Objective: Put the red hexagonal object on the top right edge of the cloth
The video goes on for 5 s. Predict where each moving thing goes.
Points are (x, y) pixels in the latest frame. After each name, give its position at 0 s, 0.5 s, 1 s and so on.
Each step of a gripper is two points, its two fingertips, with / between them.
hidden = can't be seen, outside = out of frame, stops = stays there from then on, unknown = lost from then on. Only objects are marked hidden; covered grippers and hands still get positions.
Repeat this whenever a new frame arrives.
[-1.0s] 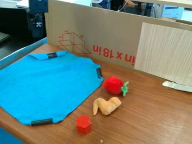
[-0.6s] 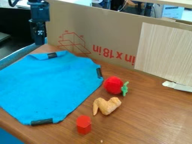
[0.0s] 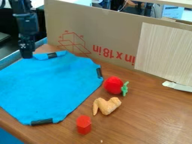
red hexagonal block: (84, 125) (84, 125) (84, 125) hidden hidden hidden (85, 125) (77, 114) (72, 93) (77, 82) (81, 79)
black robot gripper: (28, 58)/(32, 50) (33, 80)/(41, 69) (48, 110)/(58, 92) (60, 118)/(71, 99) (72, 126)/(83, 106) (83, 133)/(95, 113) (86, 137)/(95, 120) (78, 126)/(86, 112) (73, 103)/(79, 91) (77, 89)/(81, 78) (79, 84)/(83, 74)

